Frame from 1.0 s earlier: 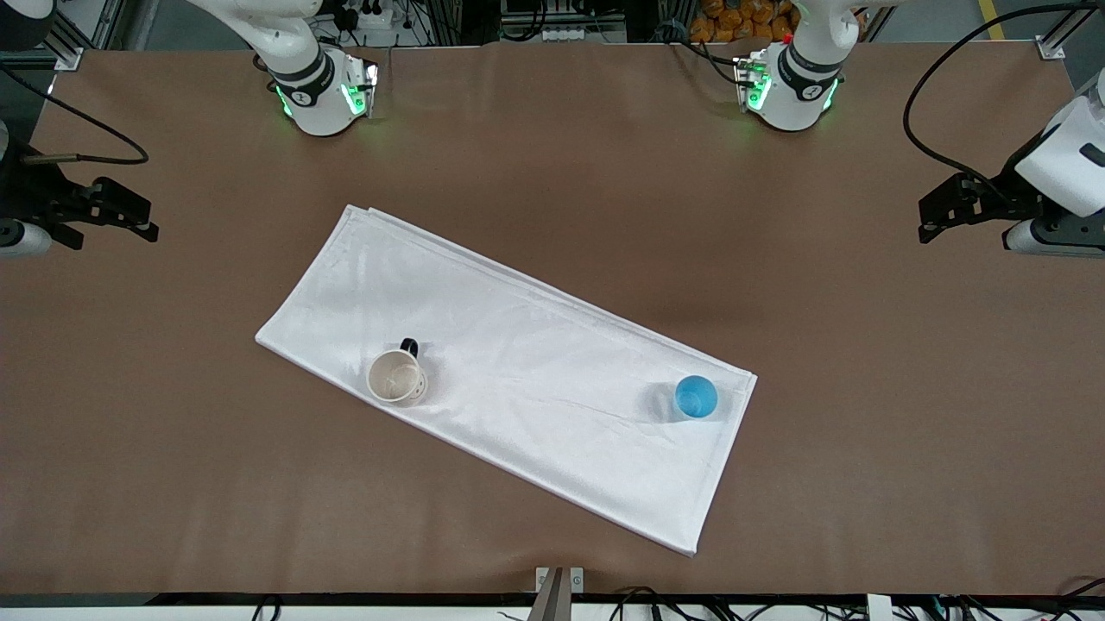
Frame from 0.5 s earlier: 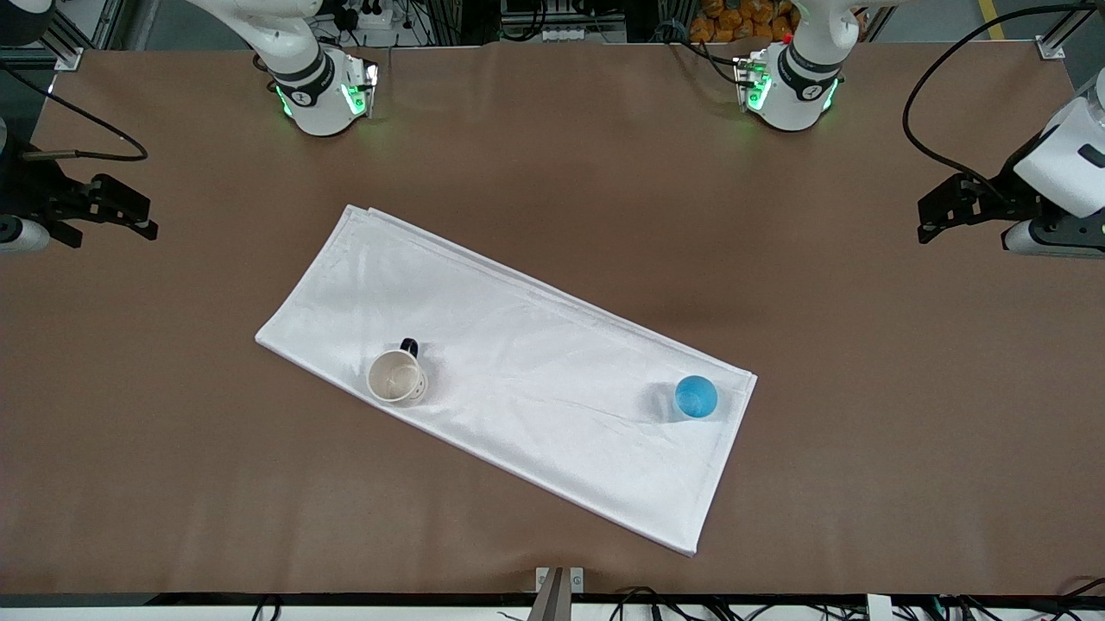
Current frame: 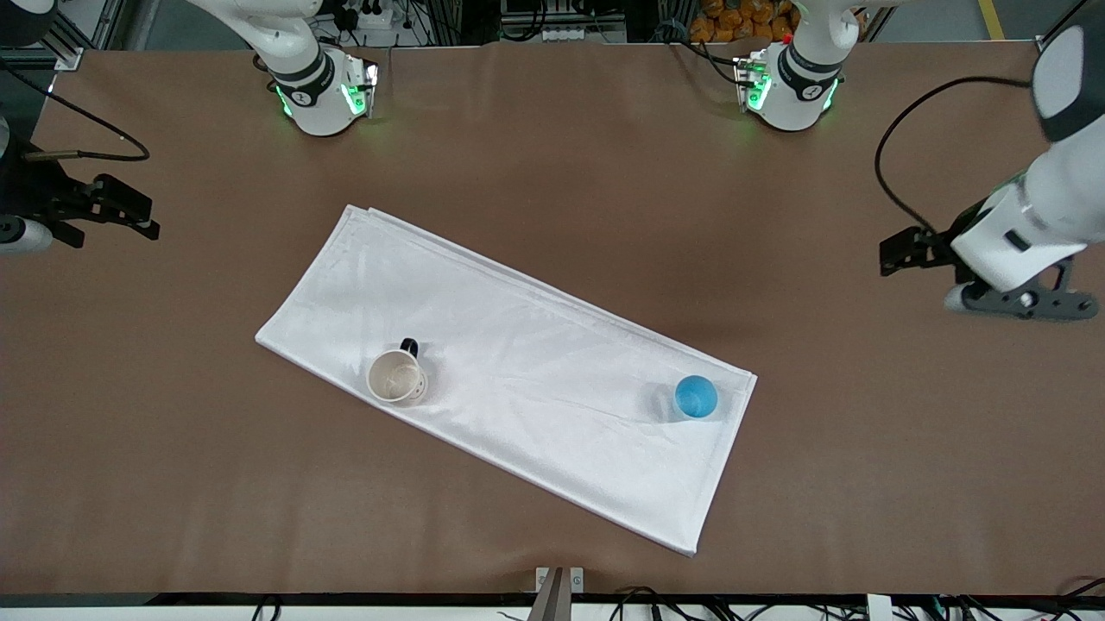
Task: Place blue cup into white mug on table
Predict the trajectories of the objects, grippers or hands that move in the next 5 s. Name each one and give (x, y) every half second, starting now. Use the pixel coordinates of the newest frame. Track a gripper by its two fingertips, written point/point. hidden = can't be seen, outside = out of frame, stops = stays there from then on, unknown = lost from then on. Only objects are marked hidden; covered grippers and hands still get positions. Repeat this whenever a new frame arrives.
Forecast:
white mug with black handle: (399, 376) (399, 376) (399, 376) (399, 376) (399, 376) (399, 376) (399, 376) (399, 378) (414, 380) (491, 348) (568, 299)
blue cup: (694, 397) (694, 397) (694, 397) (694, 397) (694, 397) (694, 397) (694, 397) (693, 398) (710, 394) (757, 355) (785, 314)
robot's left gripper: (884, 272)/(953, 278) (809, 321)/(870, 322) (768, 357)/(824, 356) (738, 372)/(790, 371) (718, 385)/(767, 384) (709, 395)/(757, 393) (696, 399)/(740, 396) (699, 400)/(706, 399) (722, 400)/(724, 399) (772, 362)/(775, 362) (806, 313)/(808, 313)
robot's right gripper: (84, 240)/(154, 233) (86, 240)/(155, 233) (137, 245)/(204, 240) (285, 282)/(343, 287) (386, 315)/(437, 325) (391, 323)/(436, 337) (390, 336)/(428, 350) (401, 349)/(409, 353) (410, 353)/(419, 357) (490, 319)/(500, 322) (575, 264)/(584, 266)

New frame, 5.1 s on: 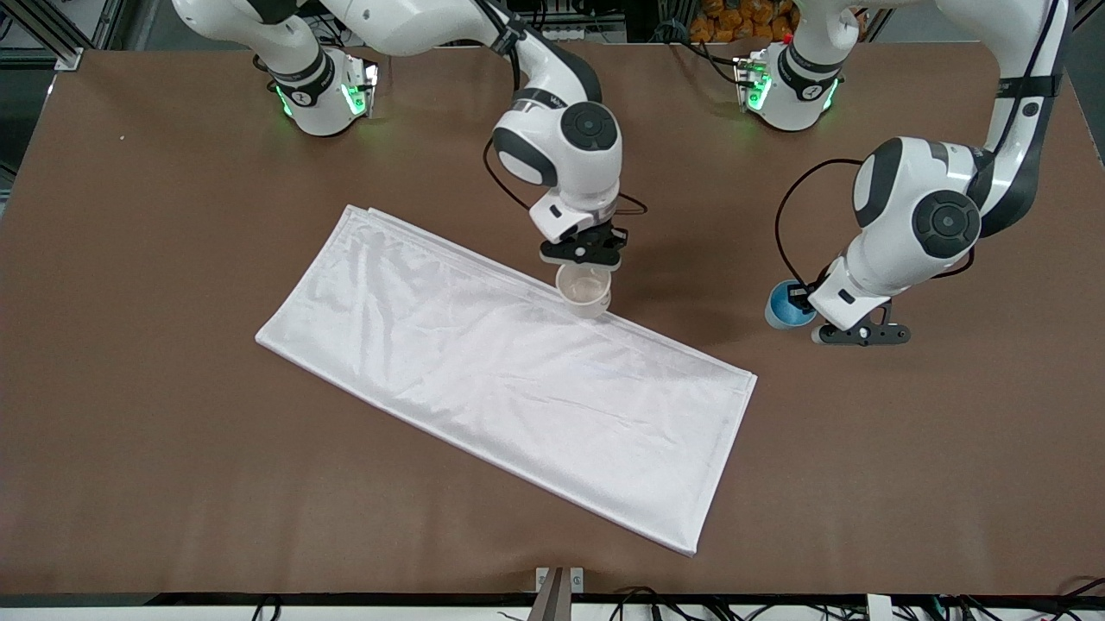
white mug with black handle: (584, 288) (615, 254) stops
blue cup: (789, 305) (784, 302) (793, 302) (780, 297) (742, 279) (670, 246) (626, 228) (610, 247) (608, 256) stops
robot's left gripper: (805, 310)/(808, 310) (801, 307)/(803, 307) (809, 307)/(811, 307) (799, 305)/(801, 305) (761, 286)/(763, 286) (686, 248)/(688, 248) (644, 224)/(646, 224) (630, 239)/(632, 239) (628, 255)/(630, 255) (651, 307)/(685, 297) (688, 317)/(740, 302)
robot's right gripper: (582, 257)/(592, 259) (611, 226)/(620, 227) (607, 230)/(623, 231) (598, 221)/(644, 226) (528, 163)/(586, 174) (398, 157)/(467, 163) (245, 178)/(321, 184) (99, 199)/(181, 196) (84, 229)/(158, 222) (87, 235)/(159, 227) (95, 242)/(166, 234)

